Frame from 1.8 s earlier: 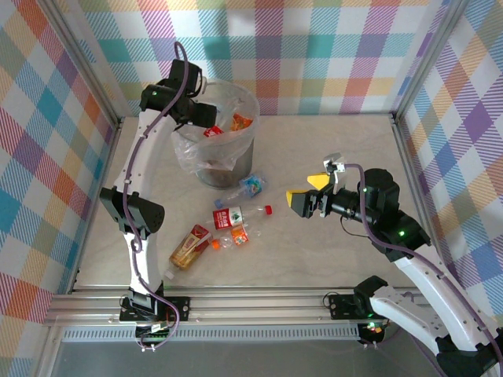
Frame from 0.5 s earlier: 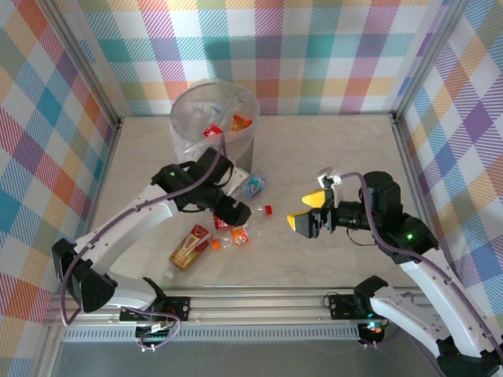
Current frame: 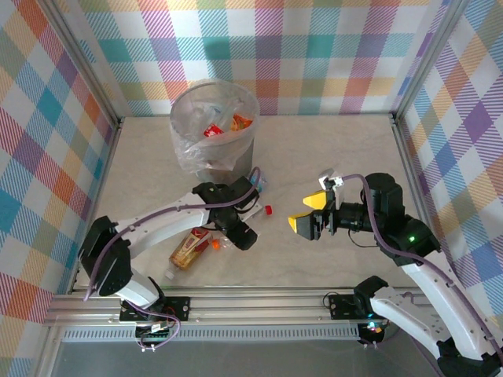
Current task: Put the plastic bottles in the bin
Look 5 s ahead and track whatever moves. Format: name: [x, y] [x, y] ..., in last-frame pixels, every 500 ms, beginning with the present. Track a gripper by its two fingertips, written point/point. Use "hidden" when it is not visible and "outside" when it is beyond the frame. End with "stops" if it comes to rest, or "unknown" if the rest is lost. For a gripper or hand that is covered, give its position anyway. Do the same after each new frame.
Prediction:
clear bottle with orange cap and label: [237, 236] [237, 236] [238, 241] [241, 243] [248, 239] [271, 217] [275, 163] [243, 119] [208, 90] [205, 99] [211, 106]
robot's left gripper: [233, 224]/[248, 241] [233, 229]/[248, 246] [230, 237]/[246, 254] [230, 244]/[244, 256] [237, 244]/[249, 254] [264, 221]/[276, 230] [269, 167]/[282, 175] [233, 110]/[248, 114] [201, 98]/[216, 102] [190, 103]/[206, 110] [196, 105]/[215, 112]
robot's right gripper: [290, 215]/[305, 198] [291, 217]/[306, 200] [291, 218]/[306, 201] [290, 219]/[305, 203] [291, 220]/[306, 204] [295, 218]/[310, 201] [302, 209]/[320, 192] [301, 208]/[320, 190] [298, 206]/[317, 190] stops

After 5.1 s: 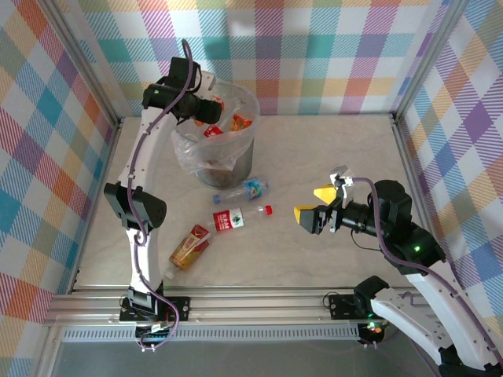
clear bottle with red cap and label: [238, 218] [238, 218] [238, 218] [238, 217] [238, 217] [238, 217] [240, 216] [258, 209] [284, 184] [262, 150] [240, 115]
robot's left gripper: [197, 105]/[215, 112] [200, 100]/[222, 106] [216, 126]/[239, 138] [231, 181]/[252, 200] [229, 200]/[248, 218] [225, 206]/[241, 224] [224, 213]/[237, 229] [245, 211]/[255, 223] [283, 188]/[295, 198] [283, 144]/[296, 153] [230, 102]/[246, 110]
robot's right gripper: [296, 205]/[316, 189] [295, 203]/[315, 189] [296, 205]/[315, 191] [294, 208]/[313, 194] [294, 208]/[312, 194] [294, 208]/[312, 194] [294, 208]/[312, 194] [295, 209]/[313, 195] [303, 206]/[324, 192] [307, 203]/[328, 186] [306, 197]/[326, 179]

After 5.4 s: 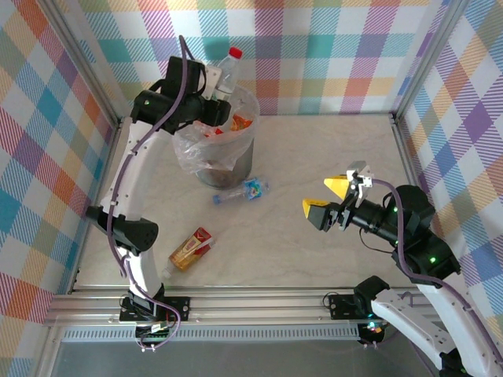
clear bottle with red cap and label: [222, 88] [223, 106] [222, 112] stops
amber tea bottle with white cap: [189, 251] [189, 251] [189, 251] [189, 251] [189, 251] [189, 251] [189, 251] [189, 251] [194, 251] [218, 246] [243, 241]
robot's left gripper: [204, 101]/[223, 109] [203, 114]/[222, 124] [201, 121]/[223, 133] [196, 112]/[226, 125] [186, 174]/[215, 186] [180, 212]/[210, 219] [183, 233]/[211, 239] [187, 239]/[212, 244] [196, 239]/[214, 245] [237, 222]/[253, 230] [235, 233]/[256, 247]
robot's right gripper: [305, 196]/[326, 178] [304, 195]/[325, 178] [304, 195]/[325, 178] [303, 198]/[323, 180] [298, 205]/[316, 186] [294, 210]/[310, 193] [296, 213]/[312, 195] [298, 215]/[314, 197] [299, 217]/[316, 200] [302, 219]/[319, 203] [303, 221]/[321, 206]

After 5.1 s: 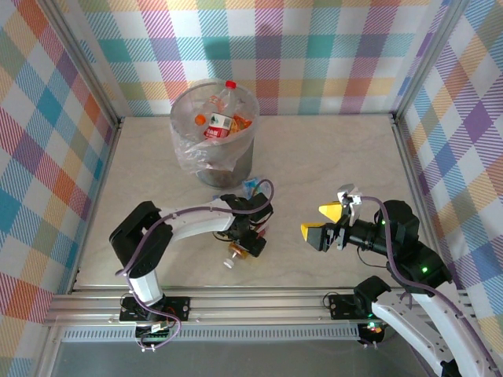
amber tea bottle with white cap: [248, 240] [248, 240] [243, 215] [235, 172] [228, 129] [209, 103] [196, 97] [192, 105] stops
robot's left gripper: [234, 234]/[255, 249] [234, 238]/[254, 251] [237, 241]/[251, 250] [253, 210]/[268, 219] [236, 144]/[253, 150] [188, 104]/[208, 106] [183, 106]/[204, 108] [176, 111]/[204, 114] [172, 111]/[203, 116] [192, 180]/[217, 189] [211, 215]/[235, 218]
robot's right gripper: [303, 221]/[321, 206] [303, 221]/[321, 206] [302, 221]/[320, 206] [303, 220]/[321, 205] [302, 215]/[320, 199] [302, 214]/[320, 198] [301, 213]/[319, 199] [298, 213]/[316, 199] [290, 211]/[309, 199] [277, 204]/[296, 195] [262, 186]/[280, 179]

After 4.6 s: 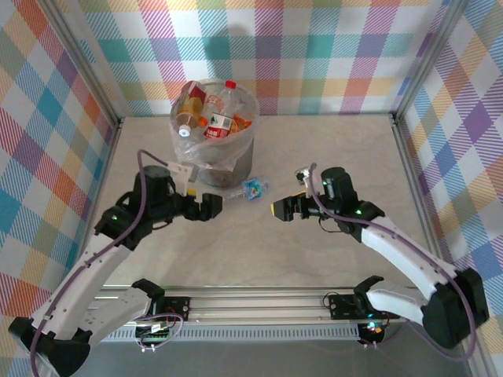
clear bottle with blue cap and label: [244, 192] [244, 192] [243, 192] [239, 200] [232, 212] [226, 215] [229, 215] [247, 205] [258, 132] [213, 101] [211, 106]
robot's left gripper: [196, 191]/[221, 199] [213, 217]/[237, 218] [219, 216]/[242, 216] [218, 215]/[242, 214] [213, 218]/[237, 213] [213, 226]/[238, 218] [219, 226]/[236, 222] [236, 214]/[252, 217] [244, 143]/[262, 151] [201, 114]/[221, 118] [199, 117]/[219, 120]
robot's right gripper: [274, 204]/[293, 196] [260, 182]/[277, 174] [248, 174]/[264, 168] [251, 194]/[266, 187] [261, 202]/[278, 194] [276, 214]/[296, 204] [283, 218]/[303, 208] [288, 220]/[304, 204] [292, 217]/[308, 199] stops

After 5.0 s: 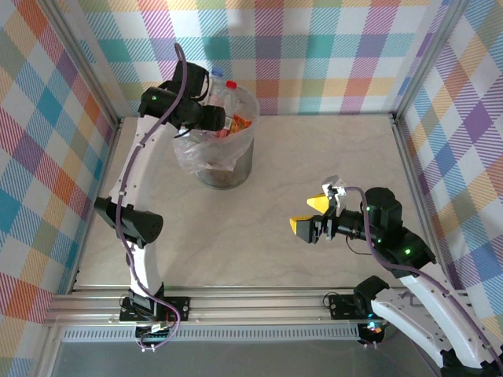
robot's left gripper: [199, 117]/[219, 120] [195, 118]/[221, 121] [186, 109]/[218, 112] [193, 106]/[215, 108] [197, 106]/[216, 108] [188, 96]/[221, 97] [174, 126]/[208, 131] [158, 181]/[190, 180] [152, 204]/[182, 197] [145, 199]/[174, 193] [152, 190]/[179, 186]
robot's right gripper: [292, 216]/[309, 199] [291, 215]/[308, 199] [290, 215]/[308, 199] [291, 215]/[308, 199] [291, 215]/[308, 199] [290, 212]/[308, 197] [301, 197]/[325, 185] [313, 197]/[342, 189] [322, 193]/[353, 190] [339, 194]/[368, 197] [336, 186]/[364, 187]

